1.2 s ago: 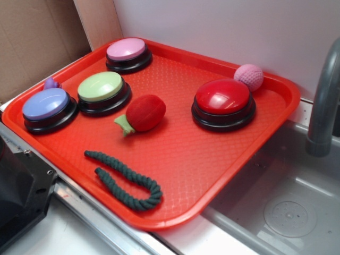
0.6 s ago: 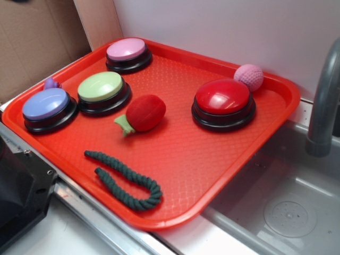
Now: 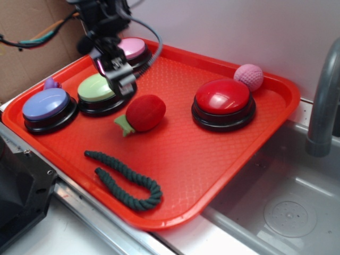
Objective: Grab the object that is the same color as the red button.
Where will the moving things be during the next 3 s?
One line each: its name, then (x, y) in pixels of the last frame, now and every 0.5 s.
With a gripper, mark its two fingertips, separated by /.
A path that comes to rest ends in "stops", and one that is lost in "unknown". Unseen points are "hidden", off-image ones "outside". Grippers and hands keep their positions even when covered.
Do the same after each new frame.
red plush fruit with green stem: (143, 114) (143, 114) (144, 116) (142, 114) (137, 109) (109, 49) (96, 10)
robot's right gripper: (118, 82)/(133, 98) (125, 90)/(140, 108) (129, 100)/(147, 118) (144, 116)/(157, 130) (137, 106)/(147, 118) (92, 47)/(104, 55) (94, 13)/(109, 18)

